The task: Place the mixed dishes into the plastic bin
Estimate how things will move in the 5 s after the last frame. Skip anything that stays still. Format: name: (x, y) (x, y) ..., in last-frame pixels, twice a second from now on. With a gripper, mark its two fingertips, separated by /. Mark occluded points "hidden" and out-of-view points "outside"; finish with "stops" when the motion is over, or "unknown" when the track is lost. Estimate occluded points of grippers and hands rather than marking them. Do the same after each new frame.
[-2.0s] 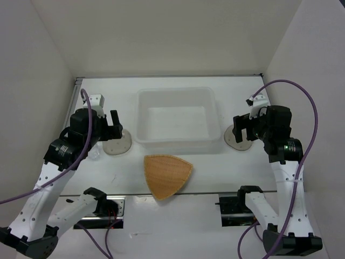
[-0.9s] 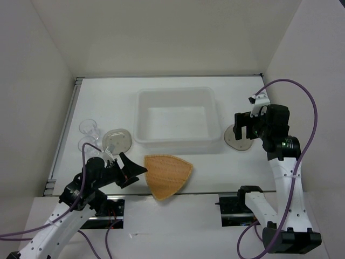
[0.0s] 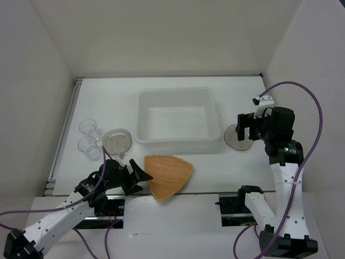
fan-shaped wicker tray: (167, 175) (167, 175) (171, 173) (171, 173) (175, 165) (184, 151) (178, 116) (181, 110) (185, 117) (185, 124) (185, 124)
robot's left gripper: (143, 188)/(152, 178) (148, 185)/(159, 175) (152, 177)/(153, 176) (151, 176)/(151, 176) (155, 164)/(155, 164) (160, 150)/(160, 150) (161, 110)/(161, 110) (165, 107)/(165, 107) (169, 113)/(169, 113) (167, 123)/(174, 119) (158, 108)/(173, 105)
robot's right gripper: (237, 128)/(257, 124) (236, 128)/(256, 124) (236, 128)/(256, 124) (236, 128)/(256, 123) (235, 128)/(255, 124) (235, 128)/(255, 124) (236, 128)/(256, 124) (236, 128)/(256, 124) (238, 127)/(259, 123) (238, 127)/(258, 123) (242, 111)/(261, 113)

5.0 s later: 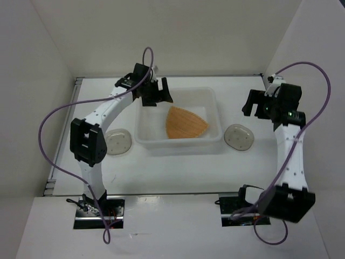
smoky glass plate: (239, 137) (239, 137) (239, 137) (239, 137) (236, 138) (235, 126) (249, 95) (200, 105) (192, 122) stops
robot's left gripper: (157, 105)/(172, 101) (136, 96)/(152, 93) (131, 103)/(147, 98) (129, 105)/(145, 99) (129, 106)/(144, 100) (126, 109)/(141, 102) (125, 111)/(140, 103) (115, 112)/(131, 105) (108, 124)/(125, 116) (108, 139)/(125, 130) (118, 152)/(132, 141)
robot's right gripper: (243, 109)/(262, 111) (247, 122)/(262, 124) (247, 132)/(260, 134) (250, 131)/(258, 133) (241, 132)/(246, 133) (242, 137)/(242, 137) (271, 86)/(271, 86) (203, 104)/(203, 104) (202, 112)/(202, 112) (196, 112)/(203, 107) (209, 104)/(220, 97)

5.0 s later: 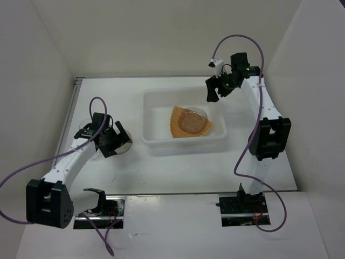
smoky glass plate: (117, 142) (117, 142) (117, 142) (118, 142) (118, 142) (118, 142) (118, 142) (127, 142) (127, 127) (125, 91) (184, 95)
robot's left gripper: (117, 152)/(131, 142) (120, 152)/(133, 141) (121, 136)/(134, 127) (110, 139)/(122, 131) (103, 142)/(118, 132) (108, 155)/(122, 143) (112, 160)/(124, 149) (116, 153)/(121, 149) (115, 138)/(115, 138) (109, 96)/(109, 96) (169, 97)/(169, 97)
robot's right gripper: (207, 101)/(218, 93) (221, 124)/(233, 118) (225, 128)/(239, 122) (225, 131)/(238, 125) (222, 136)/(235, 131) (220, 128)/(232, 122) (220, 123)/(233, 118) (222, 123)/(235, 117) (228, 125)/(242, 120) (240, 129)/(258, 126) (243, 127)/(260, 125)

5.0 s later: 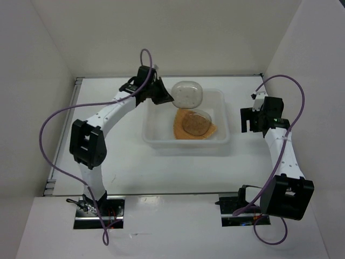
fan-shaped wicker tray: (193, 125) (193, 125) (192, 125) (186, 124) stops
smoky glass plate: (197, 122) (197, 123) (194, 123) (186, 123) stops
smoky glass plate: (187, 95) (202, 111) (195, 118) (186, 122) stops
clear plastic cup: hidden (89, 129) (89, 129) (89, 130) (89, 130) (89, 130) (91, 109) (148, 80) (158, 106) (159, 114) (158, 115)
robot's left gripper: (172, 99)/(172, 99) (188, 116)/(188, 116) (179, 120)/(187, 118) (101, 81)/(117, 69) (88, 127)/(101, 119) (93, 126)/(103, 121) (92, 102)/(92, 102) (156, 76)/(156, 76) (165, 105)/(165, 105) (166, 113)/(166, 113) (161, 115)/(167, 117)

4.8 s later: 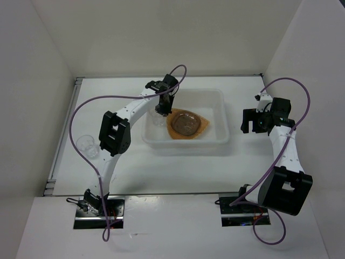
clear plastic cup: (87, 146) (87, 146) (87, 146) (87, 146) (90, 145) (91, 111) (134, 115) (156, 125) stops
robot's left gripper: (165, 115)/(165, 116) (150, 92)/(168, 95) (94, 132)/(112, 123) (90, 145)/(106, 135) (96, 142)/(99, 140) (95, 94)/(95, 94) (159, 113)/(159, 113) (166, 128)/(166, 128) (164, 128)/(164, 128) (154, 121)/(170, 126) (110, 87)/(133, 89)
robot's right gripper: (242, 128)/(259, 126) (242, 128)/(259, 126) (240, 129)/(256, 127) (238, 130)/(254, 128) (238, 130)/(254, 127) (238, 130)/(255, 128) (237, 130)/(253, 128) (237, 130)/(253, 128) (237, 130)/(253, 128) (236, 130)/(253, 128) (234, 123)/(251, 119)

